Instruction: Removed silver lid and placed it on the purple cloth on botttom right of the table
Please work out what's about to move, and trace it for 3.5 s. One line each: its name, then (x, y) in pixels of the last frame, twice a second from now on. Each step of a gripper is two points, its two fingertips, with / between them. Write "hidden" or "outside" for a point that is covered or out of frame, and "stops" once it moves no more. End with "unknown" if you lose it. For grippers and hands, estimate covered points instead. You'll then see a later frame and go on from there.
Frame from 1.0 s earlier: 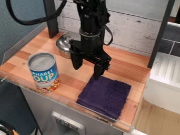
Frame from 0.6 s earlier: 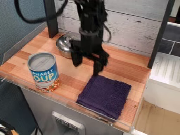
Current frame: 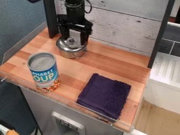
silver lid: (72, 42) (72, 42) (72, 43) (72, 41) (89, 48) (110, 69) (108, 86) (103, 96)
black robot gripper: (66, 39)/(83, 45) (65, 39)/(80, 43) (68, 41)/(75, 42) (69, 38)/(75, 40) (85, 45)/(92, 47) (105, 67)/(112, 69) (104, 84)/(111, 86) (99, 94)/(105, 97)

